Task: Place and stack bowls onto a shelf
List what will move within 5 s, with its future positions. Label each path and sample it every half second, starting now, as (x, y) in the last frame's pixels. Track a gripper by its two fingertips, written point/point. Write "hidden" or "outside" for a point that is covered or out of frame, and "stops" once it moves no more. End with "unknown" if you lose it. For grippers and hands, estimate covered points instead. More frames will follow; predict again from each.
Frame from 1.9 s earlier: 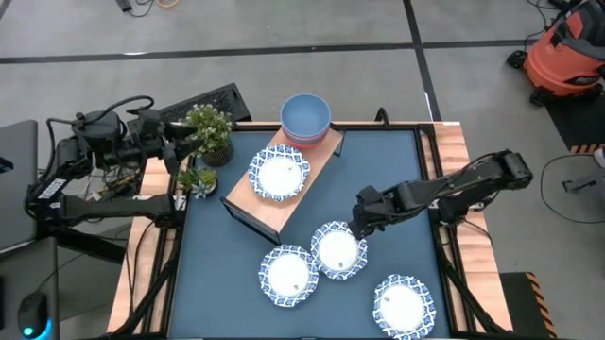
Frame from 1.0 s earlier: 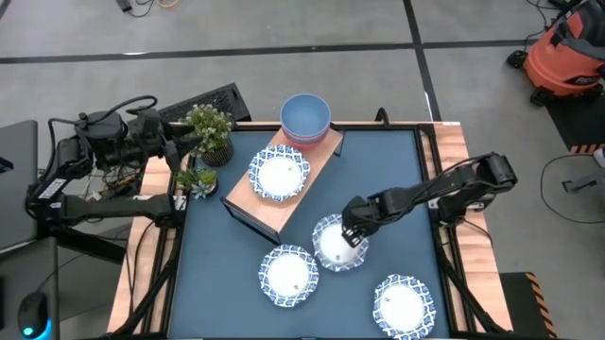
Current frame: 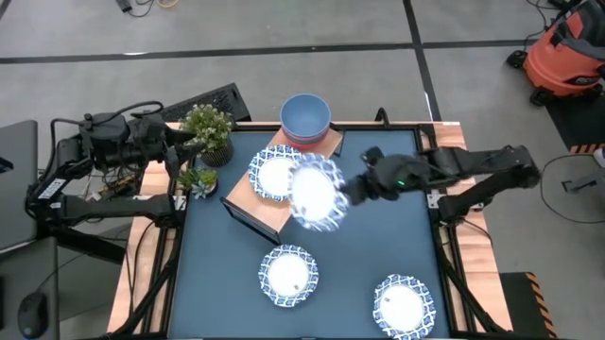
blue-and-white patterned paper bowl: (318, 193) (293, 178) (281, 174) stops
blue-and-white patterned paper bowl: (404, 307) (404, 307) (404, 307) (404, 307) (404, 307) (404, 307) (404, 307) (403, 306) (402, 303) (390, 303) (356, 283)
robot's left gripper: (198, 136)/(205, 147) (198, 136)/(205, 147) (198, 136)/(205, 147) (198, 136)/(205, 147) (200, 139)/(206, 151) (200, 139)/(206, 151) (206, 143)/(212, 154) (211, 143)/(218, 152) stops
robot's right gripper: (341, 191)/(341, 190) (307, 170)/(308, 170) (305, 166)/(306, 166) (295, 160)/(301, 159) (311, 157)/(319, 154) (380, 231)/(388, 224) (402, 280)/(409, 272) (405, 281)/(409, 271) (407, 283)/(410, 275) (404, 280)/(404, 280) (378, 271)/(378, 271)

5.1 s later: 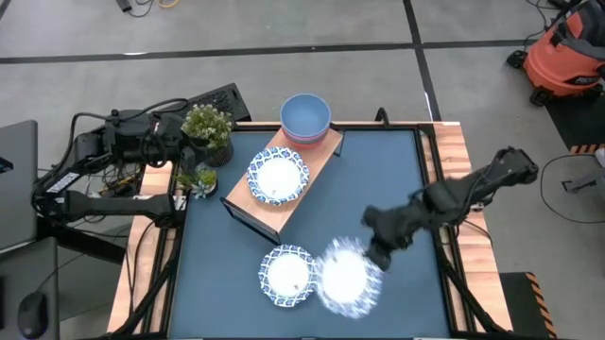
blue-and-white patterned paper bowl: (348, 278) (291, 161) (279, 169) (282, 165) (283, 166) (282, 169) (282, 170) (281, 171) stops
robot's right gripper: (366, 259)/(367, 259) (319, 159)/(319, 159) (301, 165)/(301, 165) (307, 158)/(308, 158) (304, 160)/(308, 159) (298, 154)/(305, 152) (309, 153)/(315, 151) (316, 164)/(320, 162) (306, 161)/(310, 159) (309, 169)/(313, 166) (308, 166)/(311, 163)

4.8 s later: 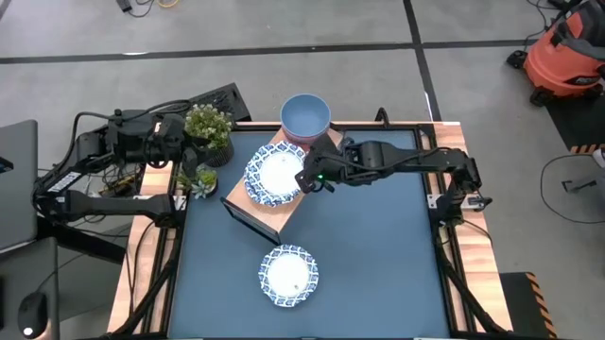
robot's right gripper: (310, 160)/(314, 158) (306, 170)/(310, 168) (304, 163)/(307, 160) (296, 170)/(300, 167) (308, 216)/(310, 212) (303, 253)/(310, 241) (303, 266)/(310, 255) (306, 259)/(313, 249) (301, 261)/(308, 251) stops

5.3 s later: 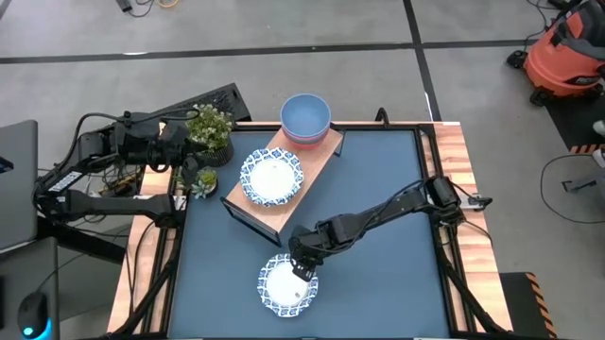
robot's right gripper: (299, 264)/(305, 253) (299, 264)/(305, 252) (298, 262)/(304, 251) (298, 263)/(304, 252) (298, 266)/(304, 255) (300, 277)/(306, 265) (298, 269)/(302, 257) (297, 269)/(301, 258) (302, 267)/(305, 260) (301, 273)/(307, 261) (305, 270)/(305, 270)

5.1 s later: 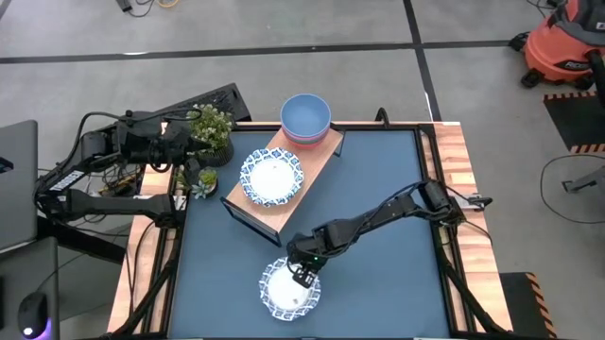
blue-and-white patterned paper bowl: (290, 288) (285, 235) (279, 183) (276, 165) (277, 167) (277, 167) (275, 170) (273, 174) stops
robot's left gripper: (212, 147)/(219, 158) (212, 147)/(219, 158) (212, 147)/(219, 159) (211, 147)/(218, 159) (212, 146)/(218, 159) (212, 146)/(218, 159) (212, 146)/(218, 159) (212, 146)/(218, 159) (214, 132)/(220, 144) (215, 118)/(220, 131) (201, 141)/(202, 156)
robot's right gripper: (305, 269)/(305, 269) (315, 251)/(316, 251) (317, 144)/(317, 144) (300, 160)/(300, 160) (299, 156)/(302, 155) (290, 151)/(297, 149) (296, 148)/(301, 145) (292, 156)/(295, 154) (310, 143)/(312, 141) (390, 130)/(390, 125) (435, 148)/(433, 144)

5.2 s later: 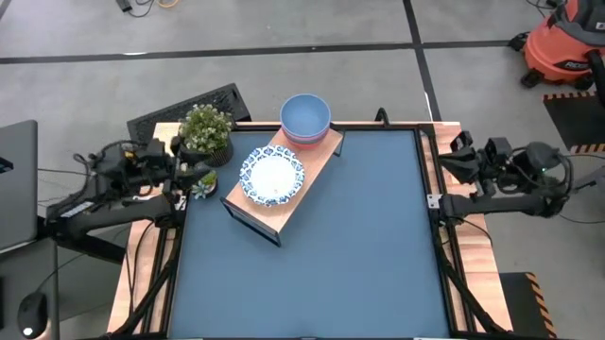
robot's left gripper: (211, 155)/(210, 168) (206, 168)/(202, 181) (217, 184)/(210, 198) (220, 196)/(213, 211) (224, 206)/(217, 221) (229, 204)/(225, 219) (233, 212)/(227, 227) (237, 216)/(232, 231) stops
robot's right gripper: (437, 158)/(435, 155) (418, 173)/(417, 170) (406, 185)/(404, 181) (388, 195)/(387, 192) (385, 196)/(384, 193) (384, 196)/(384, 193) (382, 198)/(381, 195) (378, 203)/(378, 200) stops

